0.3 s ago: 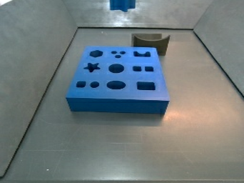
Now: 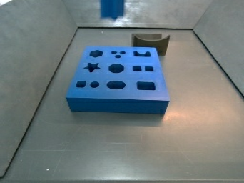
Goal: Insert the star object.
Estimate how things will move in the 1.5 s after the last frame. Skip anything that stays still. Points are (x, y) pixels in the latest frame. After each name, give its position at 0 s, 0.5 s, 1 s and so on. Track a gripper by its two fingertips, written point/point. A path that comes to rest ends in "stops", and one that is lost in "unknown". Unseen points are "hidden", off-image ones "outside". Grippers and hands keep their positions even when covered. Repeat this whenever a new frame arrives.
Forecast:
blue star-shaped peg: (112, 8) (89, 24) (87, 49) (89, 55)
robot gripper: outside (78, 19)/(100, 19) (78, 44)/(97, 44) (80, 52)/(99, 52)

